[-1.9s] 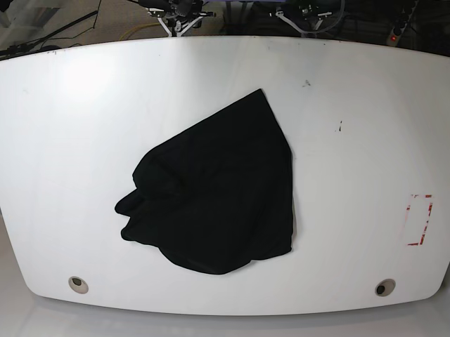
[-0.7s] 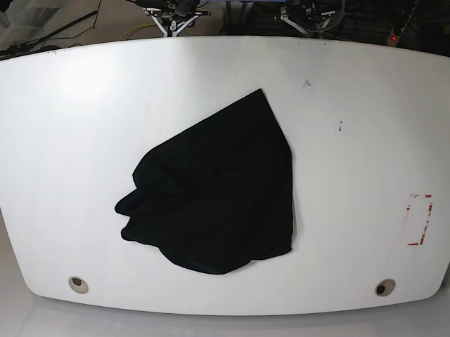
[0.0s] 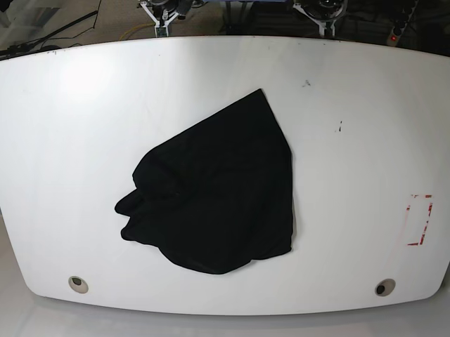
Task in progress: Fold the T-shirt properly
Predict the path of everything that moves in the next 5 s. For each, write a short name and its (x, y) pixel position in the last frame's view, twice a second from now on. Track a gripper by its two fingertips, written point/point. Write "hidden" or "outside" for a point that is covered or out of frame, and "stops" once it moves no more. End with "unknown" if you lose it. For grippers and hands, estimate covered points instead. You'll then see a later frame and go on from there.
robot's left gripper: (325, 12)/(307, 13) outside outside outside (351, 18)/(326, 11) (353, 58)/(322, 52) (358, 93)/(321, 87) (333, 108)/(297, 100) (321, 106)/(287, 93) (314, 105)/(281, 91) (315, 105)/(281, 91)
robot's right gripper: (179, 15)/(173, 15) (172, 2)/(166, 2) outside outside (147, 16)/(139, 18) (145, 68)/(136, 69) (158, 106)/(148, 109) (170, 147)/(152, 155) (202, 161)/(187, 170) (207, 170)/(192, 177) (207, 166)/(192, 172)

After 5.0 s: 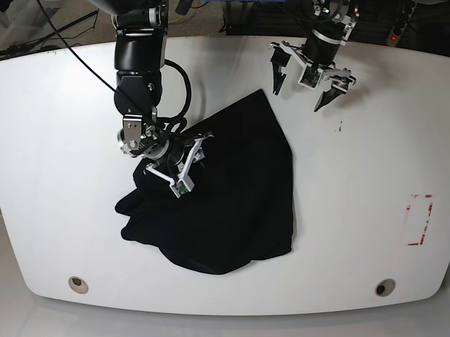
black T-shirt: (217, 192) (218, 194) (219, 197) (220, 193) (222, 185) stops
robot's left gripper: (315, 105)/(281, 91) (315, 105)/(281, 91) (316, 104)/(282, 90) (311, 110)/(278, 96) (282, 130)/(250, 112) (276, 126)/(246, 109) (281, 118)/(251, 100) (280, 116)/(250, 98) (280, 115)/(250, 97) stops
robot's right gripper: (207, 166)/(192, 172) (202, 171)/(197, 173) (202, 190)/(201, 191) (217, 196)/(215, 197) (217, 167)/(215, 169) (226, 164)/(205, 177) (221, 155)/(200, 167) (222, 159)/(201, 170) (218, 169)/(216, 170) (211, 197)/(209, 198) (197, 237)/(196, 238)

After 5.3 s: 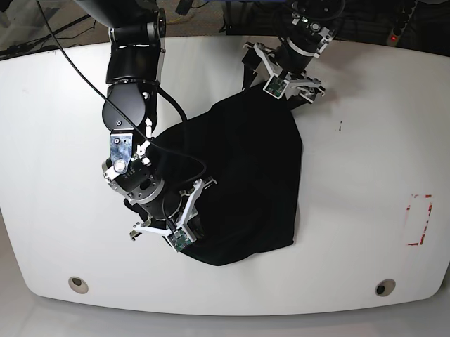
black T-shirt: (223, 181) (223, 181) (223, 181) (226, 183) (240, 187) (263, 208) (292, 241) (292, 252) (277, 217) (249, 192) (244, 180)
robot's left gripper: (281, 111)/(249, 93) (287, 95)/(257, 78) (292, 100)/(264, 87) (287, 107)/(286, 106) (336, 125)/(335, 124) (390, 175)/(389, 175) (449, 229)/(448, 228) outside outside (426, 139)/(425, 139) (431, 113)/(430, 113)
robot's right gripper: (197, 237)/(195, 238) (197, 237)/(195, 238) (198, 236)/(196, 237) (197, 237)/(196, 238) (196, 262)/(194, 263) (178, 317)/(176, 318) outside outside (109, 280)/(108, 281) (113, 199)/(112, 200) (117, 152)/(116, 152)

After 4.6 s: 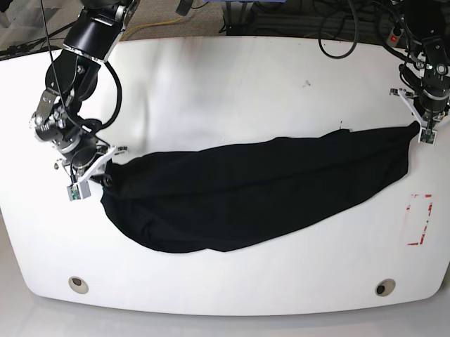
black T-shirt: (243, 188) (245, 178) (245, 167) (246, 164) (260, 183) (274, 214) (284, 251) (295, 289) (264, 271) (234, 214) (229, 196)
robot's left gripper: (428, 129)/(427, 129) (434, 111)/(433, 111) (436, 109)/(435, 108) (410, 128)/(409, 127) (410, 191)/(408, 191) (443, 269)/(441, 269) outside outside outside (435, 207)/(434, 207) (410, 140)/(409, 140)
robot's right gripper: (112, 185)/(111, 185) (118, 146)/(117, 146) (115, 132)/(114, 132) (115, 143)/(114, 143) (96, 195)/(95, 195) (90, 290)/(89, 290) outside outside (69, 314)/(68, 313) (75, 237)/(74, 236) (83, 176)/(82, 176)

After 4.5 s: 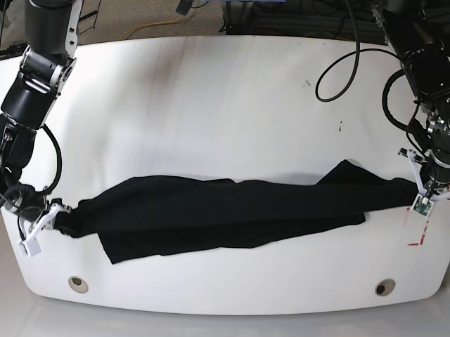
black T-shirt: (232, 211) (229, 195) (226, 179) (224, 166) (231, 185) (260, 232) (281, 276) (274, 289) (251, 252) (231, 202) (228, 177)
robot's left gripper: (432, 203)/(431, 202) (410, 136)/(409, 136) (412, 95)/(411, 94) (385, 134)/(384, 133) (392, 203)/(391, 203) (444, 280)/(442, 279) outside outside outside (431, 174)/(430, 174) (411, 100)/(410, 99)
robot's right gripper: (75, 233)/(74, 232) (84, 172)/(83, 172) (88, 122)/(87, 122) (92, 151)/(91, 151) (92, 219)/(90, 220) (92, 294)/(91, 295) outside outside (66, 263)/(65, 263) (71, 198)/(70, 198) (76, 153)/(75, 153)

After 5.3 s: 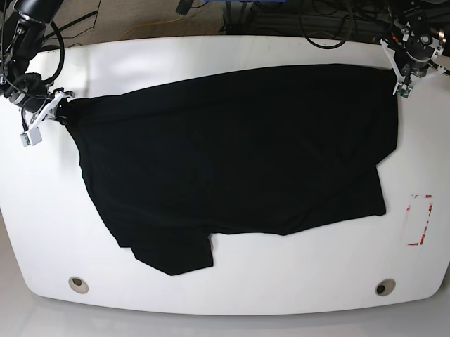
black T-shirt: (225, 157) (225, 146) (225, 139) (225, 142) (225, 149) (225, 151) (225, 151) (225, 151) (221, 143) (220, 136) (220, 146)
robot's left gripper: (408, 76)/(407, 75) (421, 64)/(420, 63) (421, 54)/(420, 53) (427, 94)/(426, 94) (417, 125)/(416, 125) (407, 126)/(407, 126) (408, 123)/(407, 123) (407, 121)/(406, 121) (415, 131)/(414, 130) (428, 119)/(427, 119) (412, 160)/(411, 159)
robot's right gripper: (74, 123)/(73, 123) (76, 102)/(75, 102) (70, 94)/(69, 94) (71, 115)/(70, 115) (79, 127)/(78, 127) (97, 112)/(80, 112) (115, 87)/(97, 86) (117, 87)/(116, 87) (116, 72)/(115, 72) (105, 64)/(104, 65) (106, 132)/(105, 132)

